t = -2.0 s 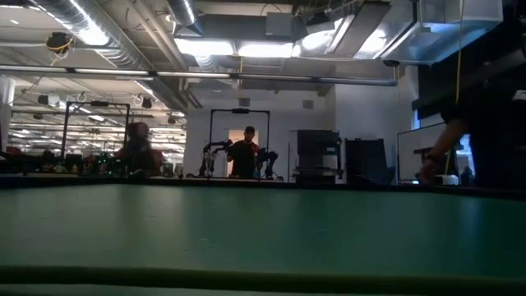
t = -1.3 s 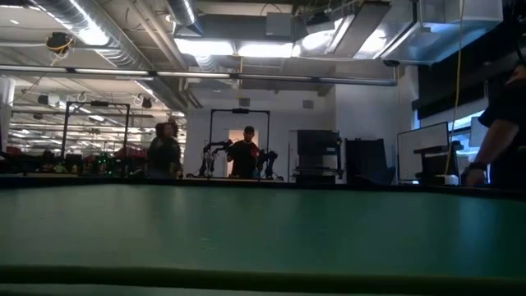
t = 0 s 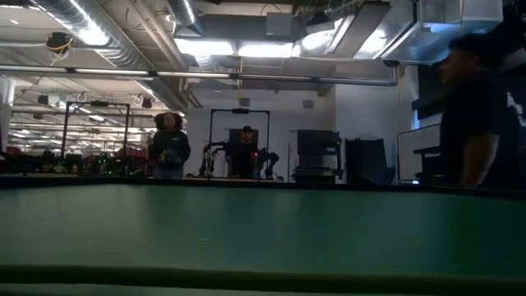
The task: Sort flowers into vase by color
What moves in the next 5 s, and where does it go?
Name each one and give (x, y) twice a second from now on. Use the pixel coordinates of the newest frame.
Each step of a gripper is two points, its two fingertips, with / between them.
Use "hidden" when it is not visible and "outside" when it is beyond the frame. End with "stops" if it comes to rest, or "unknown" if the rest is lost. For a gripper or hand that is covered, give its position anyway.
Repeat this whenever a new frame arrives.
green flower stem: (263, 280) (263, 280) (263, 280) (263, 280) (263, 278) (263, 257) hidden hidden hidden hidden hidden
robot's left gripper: outside outside outside outside (459, 217)/outside (385, 283)/(395, 294) (315, 19)/(315, 18) outside outside outside outside

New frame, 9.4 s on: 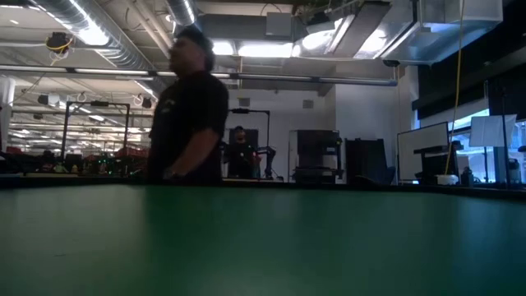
robot's left gripper: outside outside outside outside outside outside outside (118, 16)/(117, 14) (103, 19)/(102, 18) stops
robot's right gripper: outside outside outside outside outside outside outside (424, 1)/(422, 5) (411, 37)/(409, 41) (409, 71)/(408, 74) (409, 71)/(408, 74)

